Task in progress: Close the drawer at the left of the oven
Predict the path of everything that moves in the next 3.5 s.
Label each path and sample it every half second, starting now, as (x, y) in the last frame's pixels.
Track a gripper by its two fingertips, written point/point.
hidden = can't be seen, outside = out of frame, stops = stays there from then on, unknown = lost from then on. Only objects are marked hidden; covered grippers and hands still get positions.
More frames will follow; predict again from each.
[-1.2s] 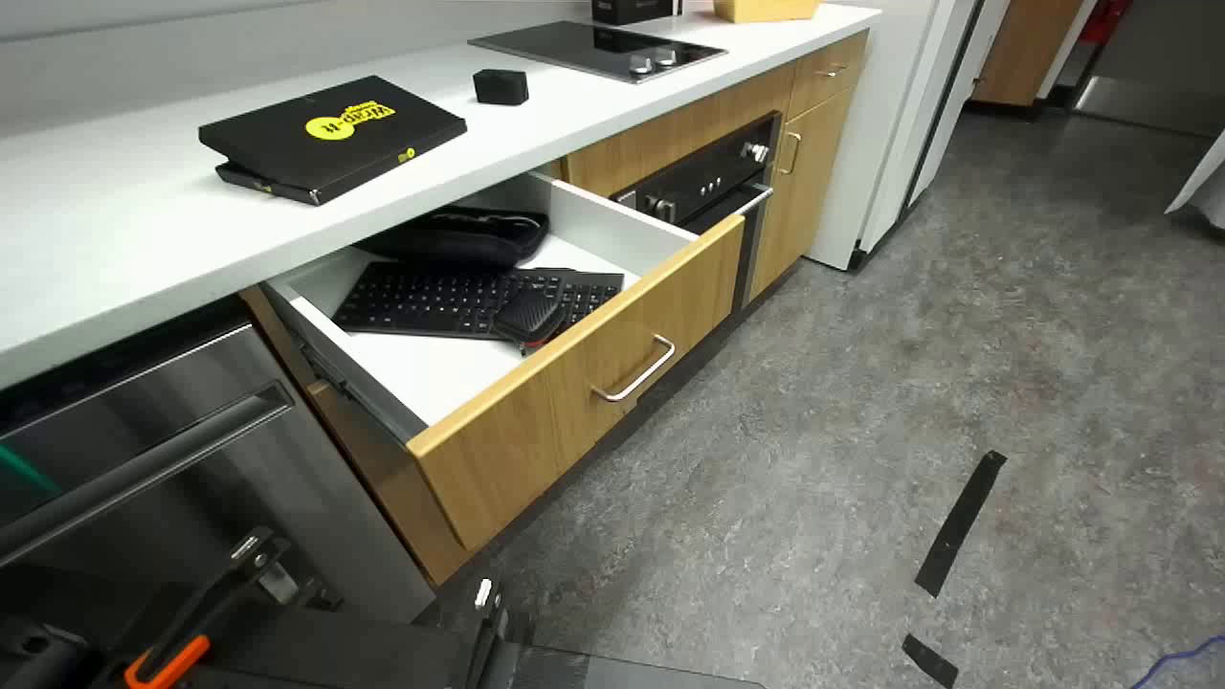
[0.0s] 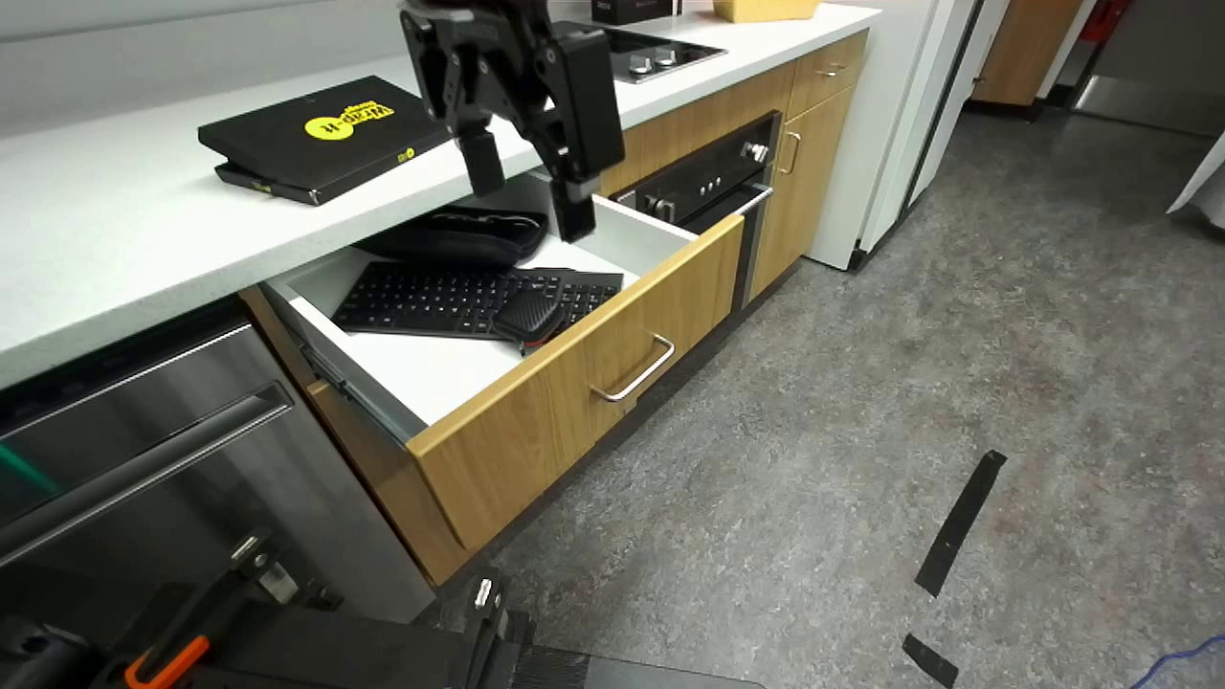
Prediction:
wooden drawer with metal handle: (526, 344) (526, 344) (526, 344) (522, 343) (500, 333) (470, 319) (441, 306) (417, 295)
black robot gripper: (488, 188)/(578, 235) (580, 237)/(659, 285) (671, 287)/(739, 335) (730, 329)/(787, 376) (658, 337)/(704, 379) (615, 324)/(657, 365) (571, 311)/(609, 350) (536, 300)/(570, 339)

